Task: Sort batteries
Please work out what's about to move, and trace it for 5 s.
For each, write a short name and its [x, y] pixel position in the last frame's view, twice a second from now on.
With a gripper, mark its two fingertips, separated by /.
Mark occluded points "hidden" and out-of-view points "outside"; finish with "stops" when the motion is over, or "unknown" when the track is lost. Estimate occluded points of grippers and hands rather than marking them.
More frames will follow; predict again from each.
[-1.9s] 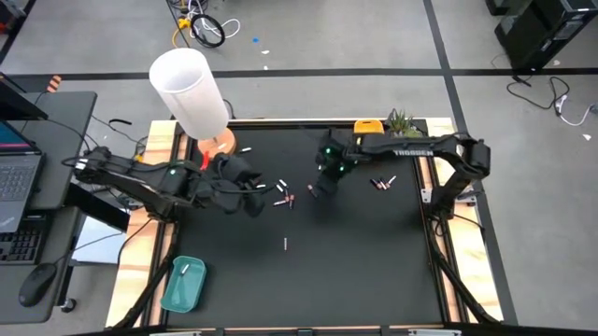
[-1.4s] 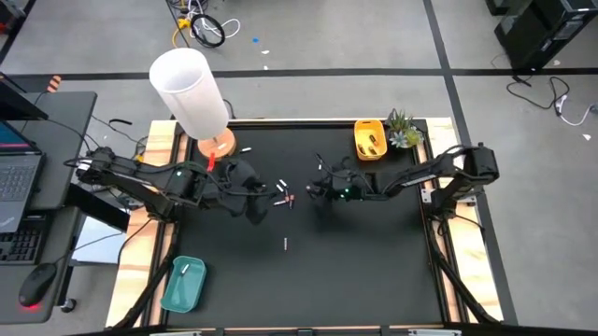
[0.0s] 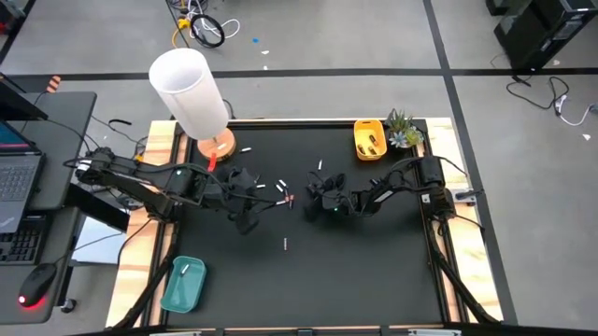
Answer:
black and copper battery: [311, 190] [311, 190] hidden hidden hidden [371, 145] stops
left gripper: [250, 183]/[259, 175] [252, 184]/[260, 176] [255, 188]/[262, 179] [259, 191]/[265, 182] [273, 192]/[278, 182] [290, 184]/[294, 173] [307, 174]/[314, 165] [315, 170]/[325, 164] stops
right gripper: [306, 193]/[314, 189] [314, 187]/[319, 183] [330, 171]/[334, 167] [347, 156]/[349, 151] [360, 145]/[362, 140] [368, 146]/[370, 141] [376, 159]/[376, 151] [373, 158]/[373, 152] [374, 160]/[374, 153] [376, 162]/[376, 156] [376, 163]/[376, 158]

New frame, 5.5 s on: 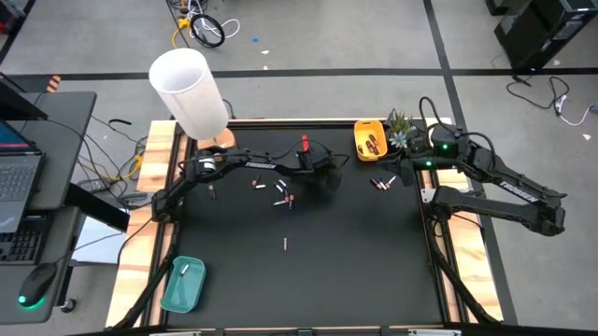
silver battery: hidden [323, 168] hidden hidden hidden hidden hidden hidden hidden [198, 279] [198, 279]
left gripper: [318, 167]/[323, 165] [320, 171]/[324, 166] [267, 231]/[271, 227] [214, 290]/[219, 287] [195, 301]/[200, 300] [188, 292]/[192, 291] [191, 284]/[195, 283] [190, 282]/[200, 280] [194, 271]/[204, 266] [229, 232]/[234, 221] [280, 238]/[287, 228]
right gripper: [377, 164]/[377, 160] [377, 165]/[377, 161] [364, 155]/[364, 151] [351, 146]/[351, 141] [333, 157]/[333, 152] [332, 159]/[332, 153] [332, 157]/[332, 152] [331, 154]/[331, 149] [332, 148]/[333, 143] [330, 156]/[331, 151] [345, 165]/[346, 161]

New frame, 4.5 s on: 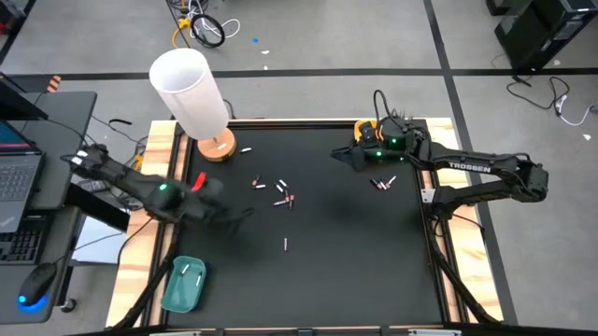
silver battery: [285, 244] [285, 244] [285, 244] hidden hidden hidden hidden [306, 265] hidden hidden hidden
left gripper: [229, 232]/[234, 221] [280, 238]/[287, 228] [282, 247]/[292, 243] [279, 246]/[291, 245] [279, 245]/[291, 245] [281, 245]/[289, 245] [286, 249]/[291, 249] [303, 262]/[308, 263] [320, 273]/[324, 272] [332, 283]/[337, 281] [331, 279]/[335, 277]
right gripper: [330, 156]/[331, 151] [345, 165]/[346, 161] [362, 171]/[363, 166] [363, 171]/[363, 166] [363, 171]/[363, 166] [363, 171]/[363, 166] [365, 175]/[366, 171] [377, 199]/[377, 194] [382, 232]/[380, 228] [379, 227]/[377, 222] [381, 223]/[380, 218]

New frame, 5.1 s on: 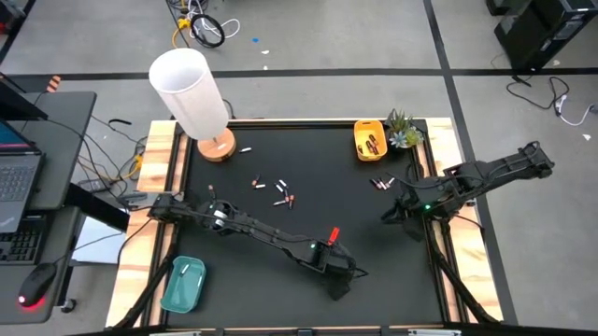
left gripper: [330, 278]/[335, 276] [324, 275]/[329, 273] [318, 272]/[323, 270] [312, 269]/[317, 267] [305, 263]/[310, 261] [281, 256]/[286, 254] [264, 248]/[268, 246] [258, 245]/[262, 244] stops
right gripper: [382, 222]/[380, 217] [380, 224]/[378, 219] [377, 227]/[375, 221] [375, 229]/[373, 222] [375, 228]/[372, 221] [374, 227]/[371, 220] [369, 222]/[367, 216] stops

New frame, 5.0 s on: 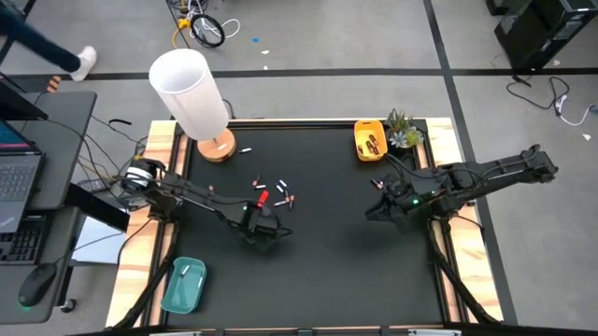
left gripper: [255, 243]/[260, 242] [247, 245]/[251, 244] [222, 267]/[226, 265] [200, 291]/[204, 288] [196, 290]/[201, 287] [196, 290]/[202, 287] [208, 294]/[215, 291] [210, 282]/[216, 288] [207, 277]/[214, 286] stops
right gripper: [366, 219]/[365, 213] [366, 219]/[364, 213] [364, 216]/[362, 209] [363, 213]/[361, 206] [362, 213]/[360, 206] [361, 210]/[360, 204] stops

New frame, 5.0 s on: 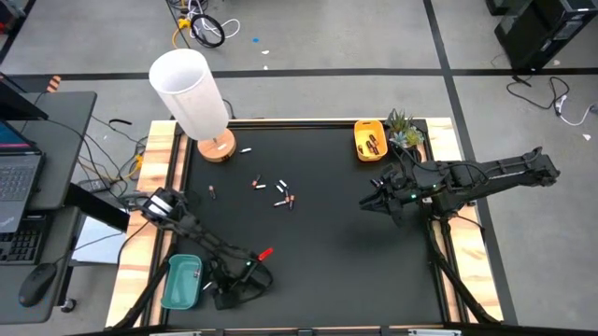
silver battery: [207, 285] [206, 286] hidden hidden hidden hidden hidden hidden hidden hidden [192, 287]
left gripper: [205, 280]/[211, 288] [204, 282]/[209, 289] [206, 283]/[210, 287] [212, 282]/[216, 286] [246, 272]/[249, 275] [257, 264]/[261, 268] [231, 278]/[235, 281] [203, 288]/[207, 290] [191, 287]/[195, 289] [187, 286]/[196, 289] [207, 277]/[217, 275]
right gripper: [360, 208]/[359, 202] [360, 208]/[359, 202] [360, 208]/[359, 202] [360, 208]/[359, 202] [360, 208]/[359, 202] [361, 210]/[360, 203] [362, 212]/[360, 206] [361, 211]/[359, 204] [360, 205]/[359, 199] [358, 200]/[358, 194] [363, 178]/[363, 174]

